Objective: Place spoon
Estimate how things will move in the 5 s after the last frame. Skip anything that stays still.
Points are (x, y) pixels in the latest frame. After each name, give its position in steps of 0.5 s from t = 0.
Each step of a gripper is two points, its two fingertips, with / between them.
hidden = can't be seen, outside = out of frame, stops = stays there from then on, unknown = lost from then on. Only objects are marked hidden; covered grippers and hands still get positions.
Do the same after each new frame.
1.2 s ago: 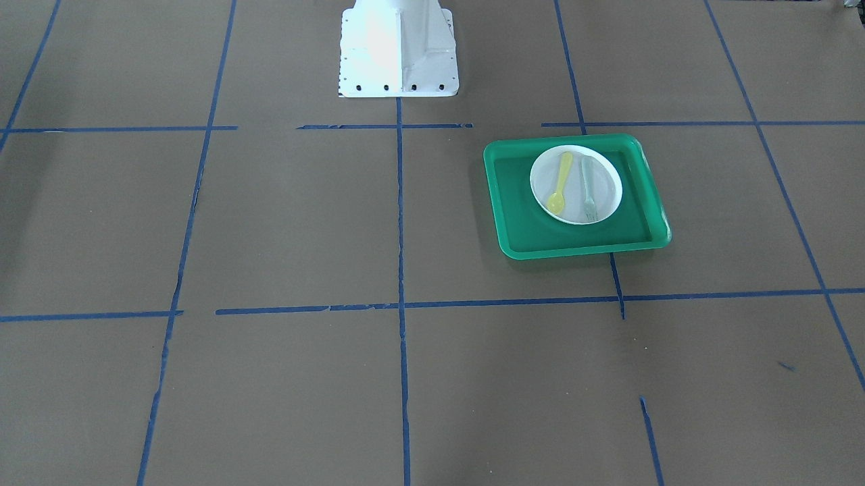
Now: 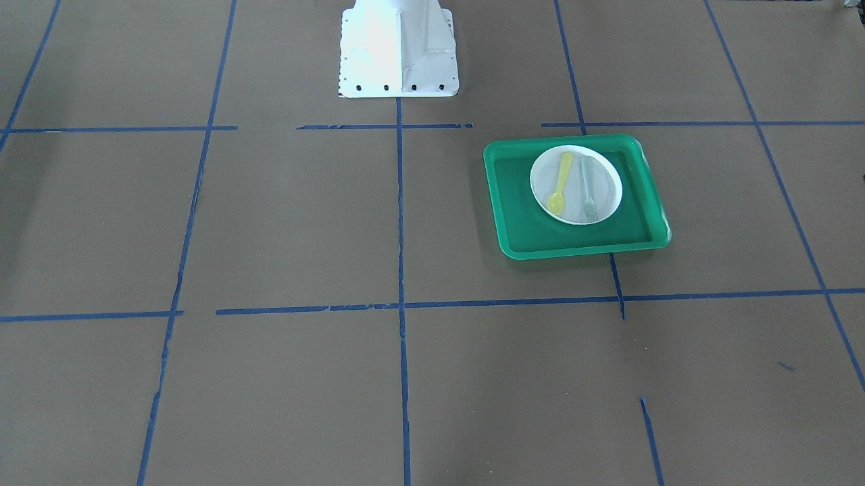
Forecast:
robot's left gripper: outside (767, 205)/(713, 200) (651, 207)/(603, 205) (608, 206)/(566, 199) (595, 202)/(557, 193) (579, 194)/(547, 185) (573, 192)/(549, 185) (568, 191)/(558, 188) (570, 186)/(563, 184) (560, 186)/(552, 186) (532, 197)/(525, 198)

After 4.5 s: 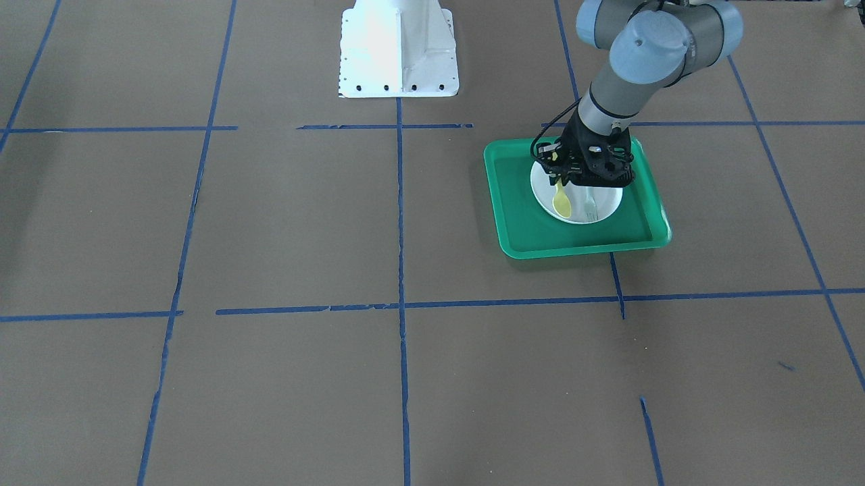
yellow plastic spoon: (560, 185) (545, 189) (531, 193) (518, 197) stops
robot's left gripper: (560, 186)/(553, 186) (532, 197)/(525, 198) (522, 197)/(513, 197) (541, 200)/(514, 201) (671, 216)/(633, 216) outside/(835, 197) outside outside outside stops

